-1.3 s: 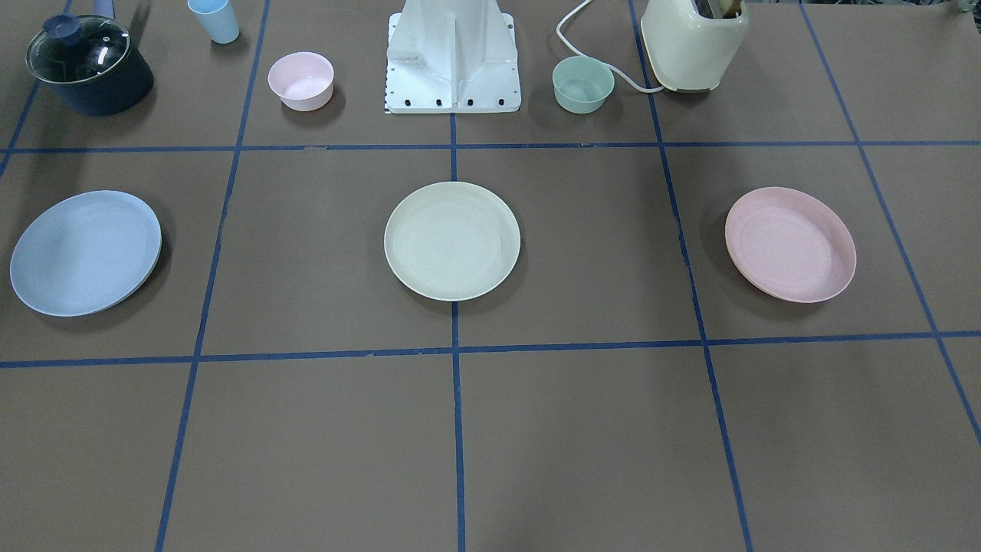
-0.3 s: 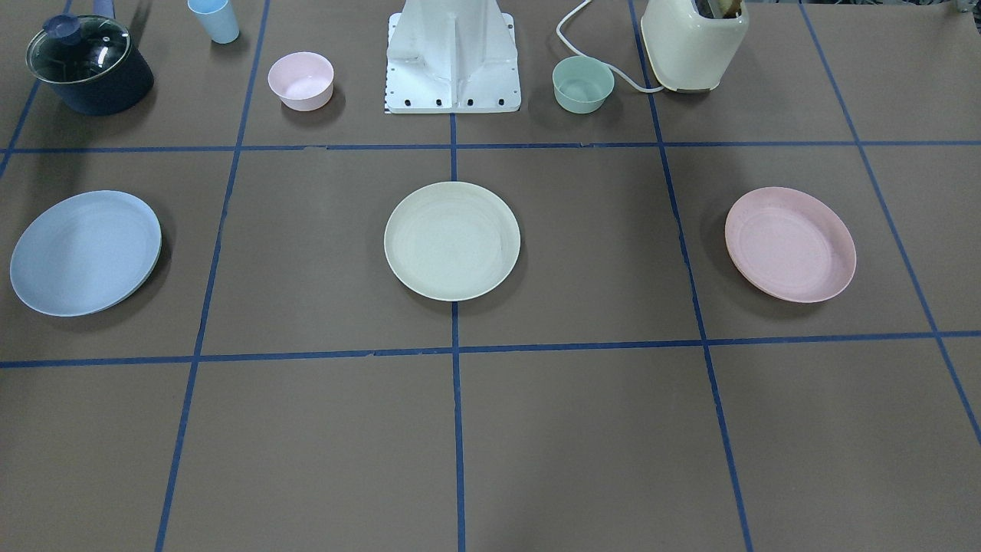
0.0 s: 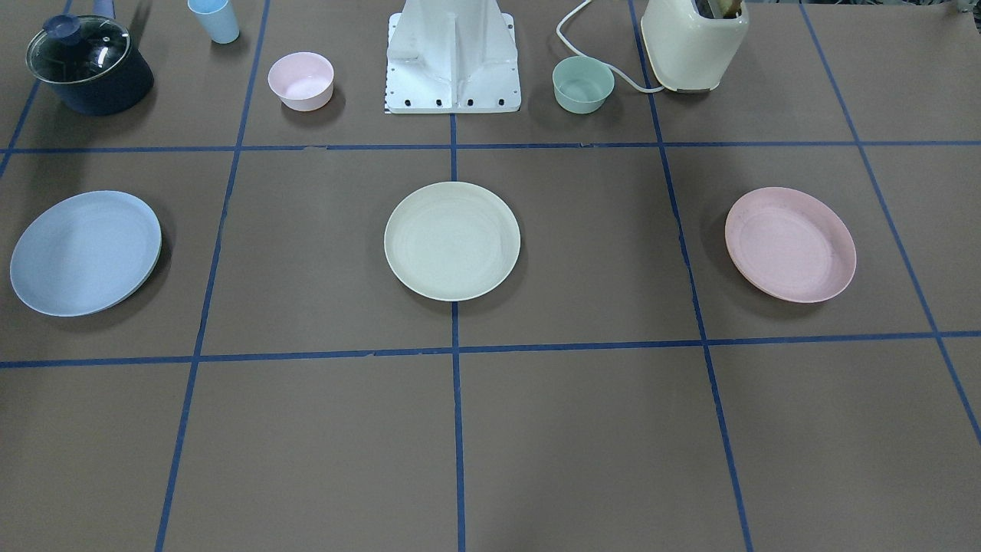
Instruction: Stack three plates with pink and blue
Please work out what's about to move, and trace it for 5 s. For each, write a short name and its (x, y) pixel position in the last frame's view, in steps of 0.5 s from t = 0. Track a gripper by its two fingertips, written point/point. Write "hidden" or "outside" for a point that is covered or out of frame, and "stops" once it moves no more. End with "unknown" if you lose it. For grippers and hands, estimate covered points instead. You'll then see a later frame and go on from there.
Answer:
pink plate: (791, 244) (791, 244) (791, 244) (791, 244) (788, 244) (784, 245) (758, 235) (680, 225) (566, 222) (504, 224) (483, 229)
robot's left gripper: outside outside (975, 243)/(918, 228) (895, 256)/(851, 248) (859, 257)/(835, 253) (844, 256)/(842, 255) (828, 251)/(826, 250) (771, 239)/(769, 238) (640, 235)/(638, 235) (553, 219)/(551, 219) (533, 225)/(531, 225)
robot's right gripper: outside outside (10, 226)/outside stops

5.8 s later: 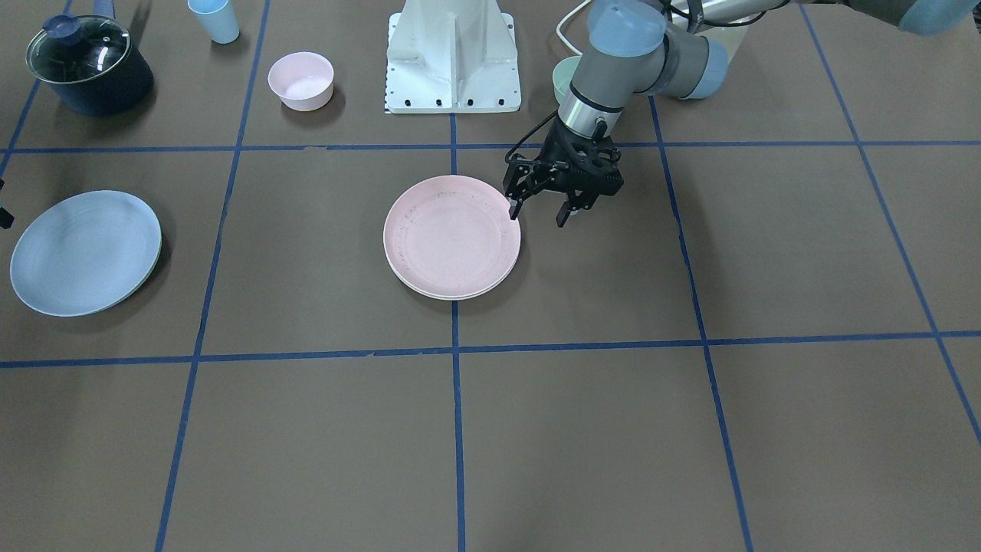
blue plate: (86, 253) (86, 253) (87, 253) (109, 252) (132, 252) (155, 252) (300, 242) (422, 232) (443, 221) (450, 228) (452, 235)
robot's left gripper: (556, 224)/(517, 216) (640, 219)/(587, 203) (647, 216)/(595, 199) (648, 215)/(595, 199) (649, 215)/(596, 199) (702, 217)/(646, 197) (875, 217)/(808, 193) (958, 211)/(884, 188) stops
robot's right gripper: (16, 223)/outside (41, 232)/outside (44, 248)/outside (37, 257)/(6, 262) (36, 259)/(33, 260) (83, 259)/(82, 259) (216, 273)/(215, 274) (364, 231)/(362, 232) (379, 221)/(377, 221) (392, 214)/(376, 217) (396, 216)/(345, 224)

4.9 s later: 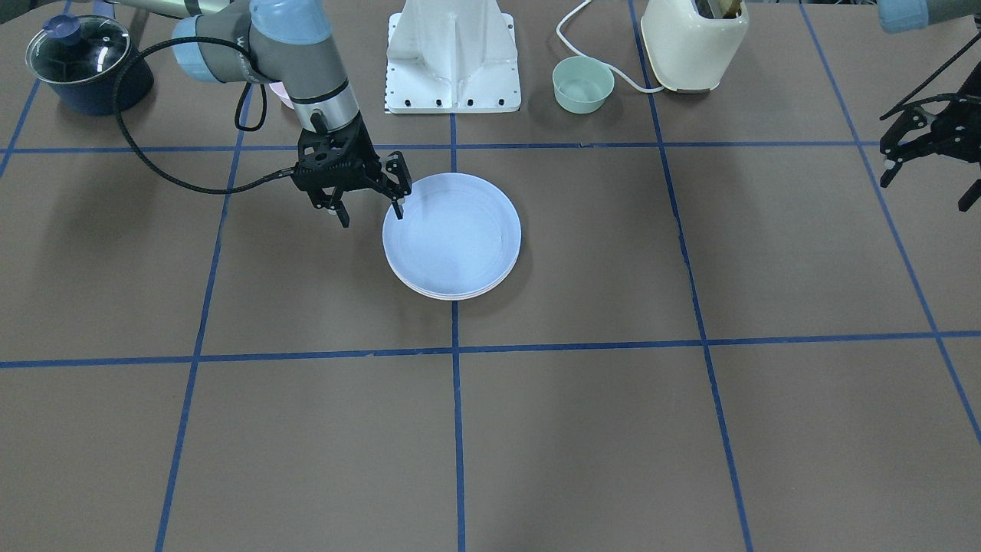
robot's left gripper: (958, 208)/(886, 186) outside/(932, 202) outside/(951, 192) outside/(978, 173) outside outside stops
robot's right gripper: (400, 214)/(355, 222) (314, 249)/(251, 260) (117, 268)/(43, 291) outside outside outside stops

